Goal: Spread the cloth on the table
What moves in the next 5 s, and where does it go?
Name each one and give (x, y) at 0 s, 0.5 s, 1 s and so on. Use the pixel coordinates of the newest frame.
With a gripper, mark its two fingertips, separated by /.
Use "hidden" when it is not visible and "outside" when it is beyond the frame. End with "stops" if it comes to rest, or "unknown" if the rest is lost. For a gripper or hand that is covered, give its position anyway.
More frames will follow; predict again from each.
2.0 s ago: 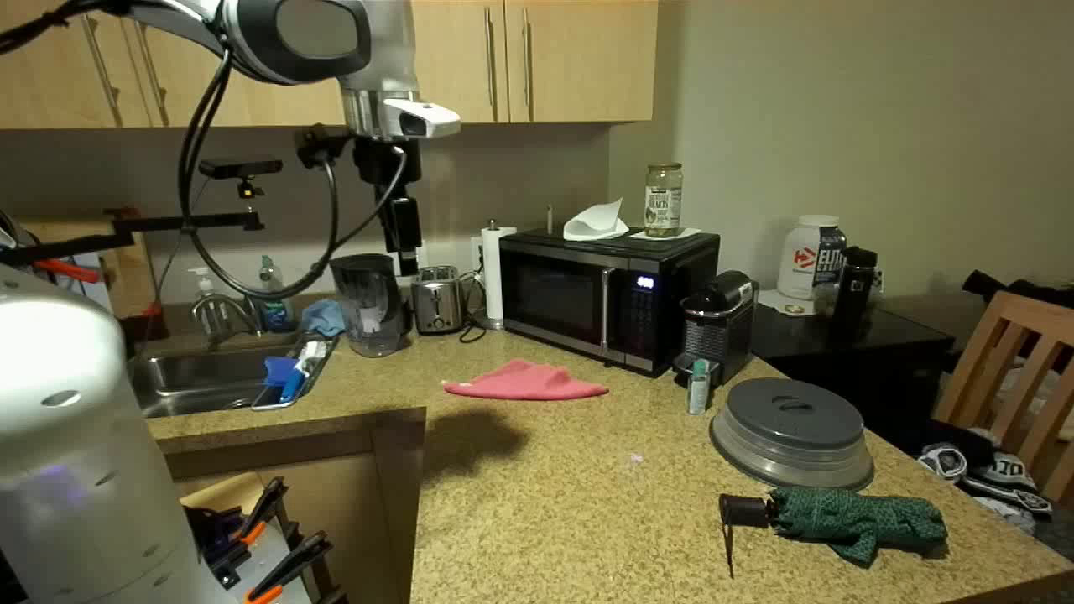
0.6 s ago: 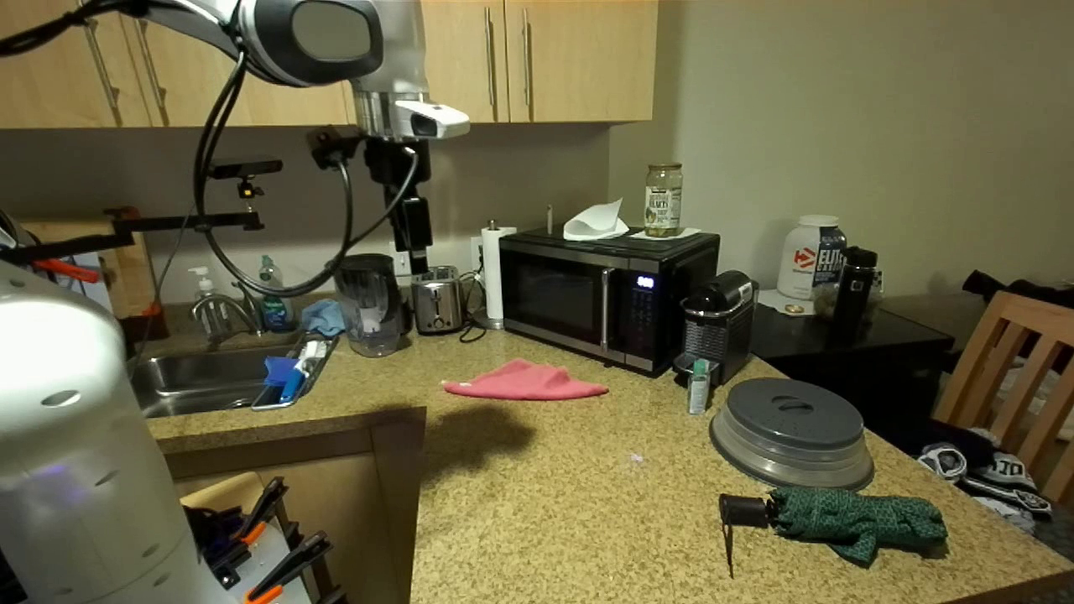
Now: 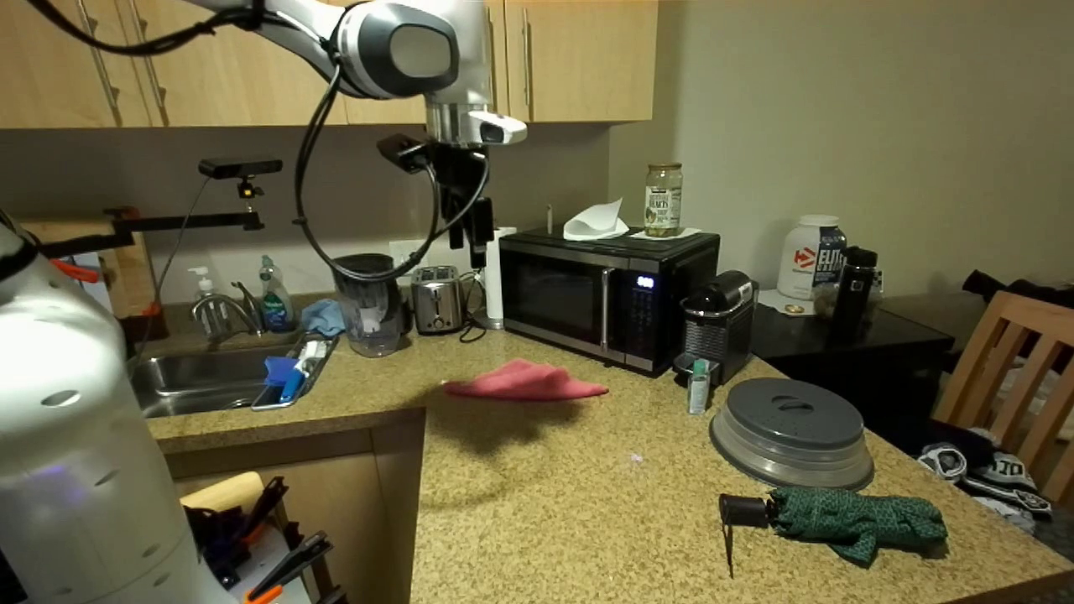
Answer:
gripper: (478, 267)/(459, 250) (512, 286)/(488, 271) (522, 316)/(495, 300) (532, 329)/(503, 317) (526, 338)/(494, 331) (522, 341)/(489, 334) (522, 341)/(489, 335) (522, 341)/(489, 335) (528, 342)/(496, 335) (553, 348)/(521, 341) (570, 356)/(538, 348)

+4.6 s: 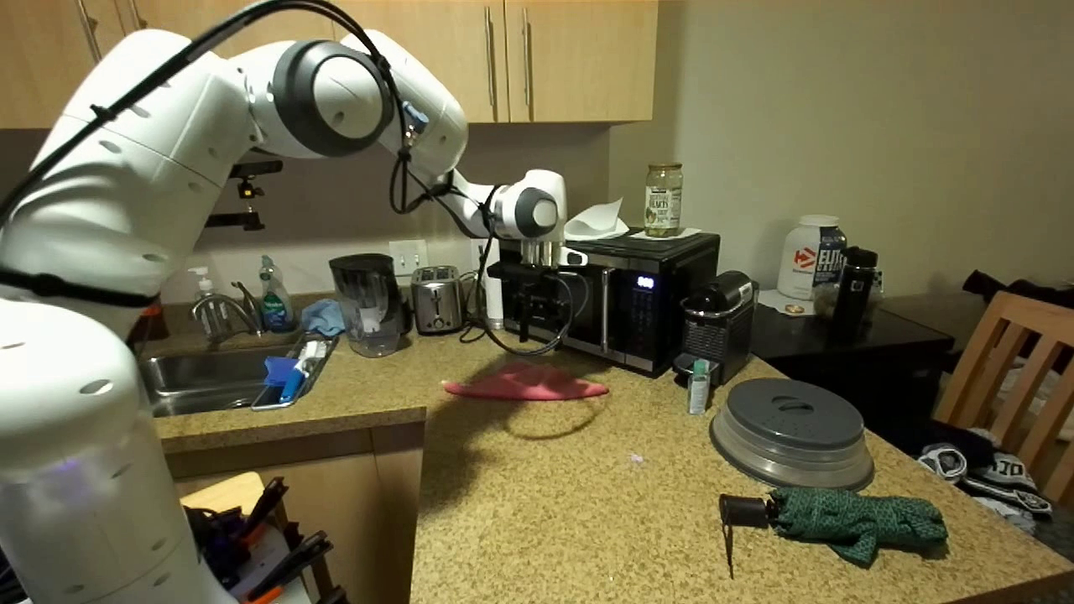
pink cloth: (524, 383) (524, 383) (524, 383) (524, 383) (524, 383) (524, 383) (524, 382) (524, 382) (525, 381) (529, 378) (542, 368)
gripper: (558, 349)/(526, 342) (571, 358)/(539, 350) (570, 361)/(537, 354) (571, 360)/(537, 353) (578, 375)/(544, 367) (588, 381)/(554, 373) (583, 377)/(549, 370) (566, 373)/(538, 368) (561, 366)/(549, 363) (558, 363)/(556, 362) (568, 332)/(566, 332)

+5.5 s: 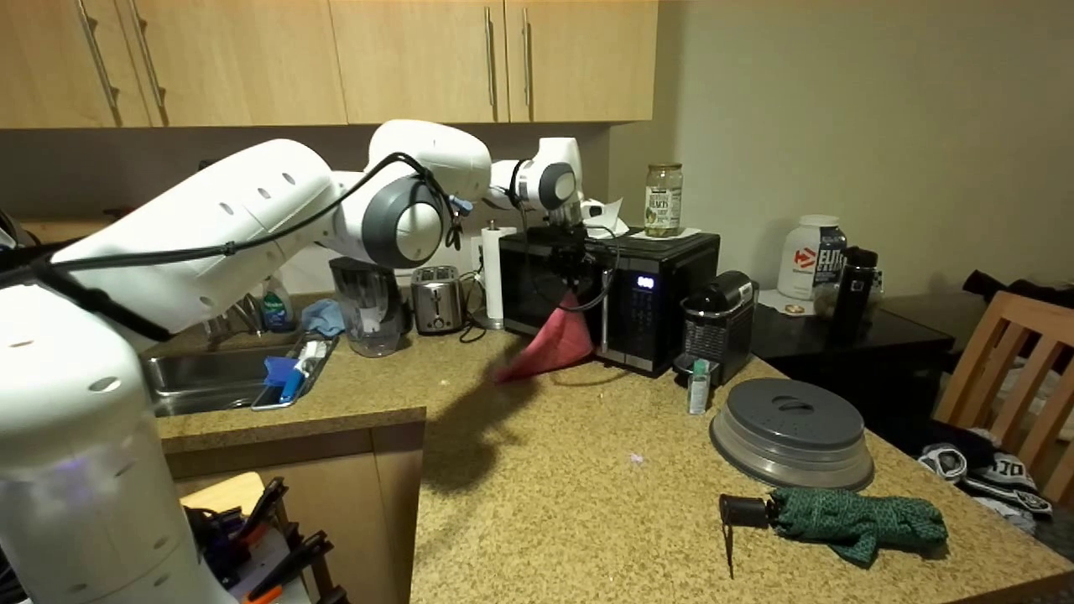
pink cloth: (554, 342) (553, 335) (551, 328) (543, 325) (520, 338) (508, 361) (511, 378) (513, 394) (518, 410) (529, 415) (544, 420)
gripper: (575, 292)/(573, 292) (564, 283)/(562, 283) (559, 266)/(557, 266) (545, 255)/(543, 255) (527, 262)/(525, 262) (502, 290)/(500, 290) (498, 291)/(496, 291) (529, 322)/(528, 321) (548, 351)/(547, 350) (575, 360)/(574, 359) (601, 373)/(599, 373)

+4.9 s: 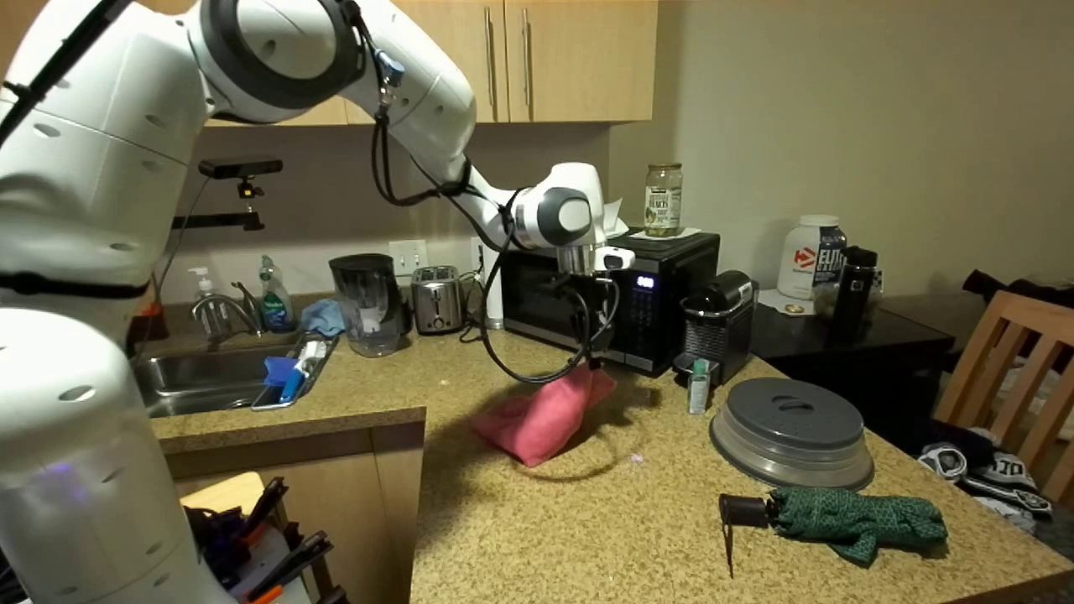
gripper: (595, 368)/(593, 367) (608, 393)/(607, 392) (613, 405)/(606, 402) (615, 405)/(605, 401) (615, 405)/(605, 401) (627, 406)/(609, 399) (625, 407)/(603, 397) (609, 410)/(592, 398) (598, 411)/(585, 398) (587, 413)/(575, 400) (572, 416)/(564, 402)

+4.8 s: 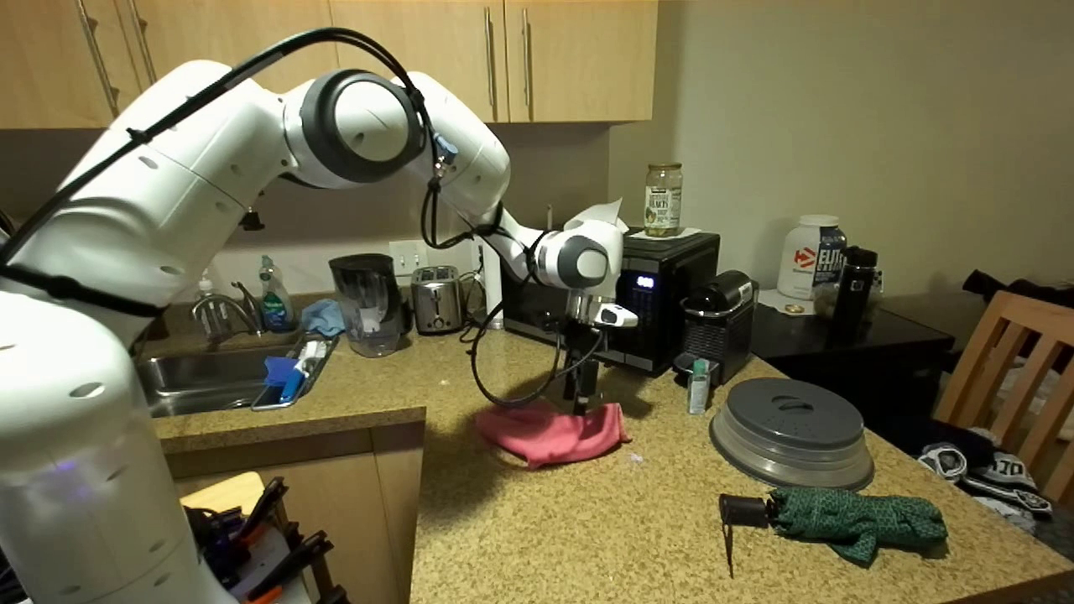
gripper: (579, 415)/(570, 401) (563, 418)/(556, 402) (535, 422)/(533, 406) (513, 418)/(516, 400) (506, 432)/(510, 413) (517, 440)/(520, 419) (527, 435)/(528, 413) (528, 449)/(529, 426) (532, 466)/(534, 441) (536, 463)/(539, 448) (544, 454)/(544, 452)

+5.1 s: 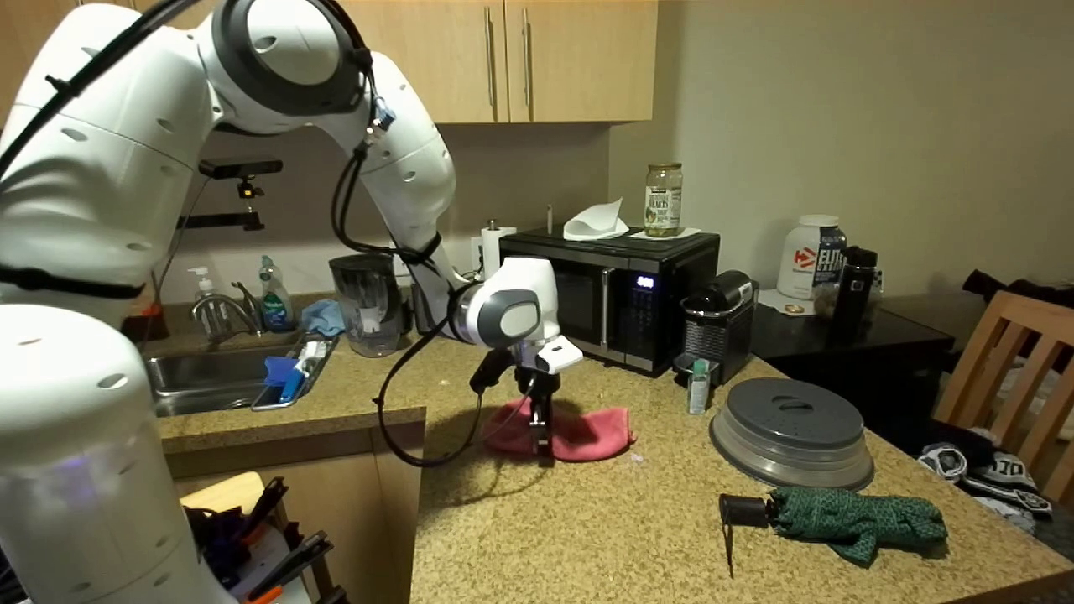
pink cloth: (559, 431) (559, 431) (554, 437) (546, 447) (532, 465) stops
gripper: (546, 453)/(546, 451) (548, 448)/(549, 446) (544, 432)/(544, 430) (519, 417)/(520, 415) (502, 416)/(504, 405) (501, 406)/(502, 389) (544, 395)/(537, 379) (562, 402)/(551, 386) stops

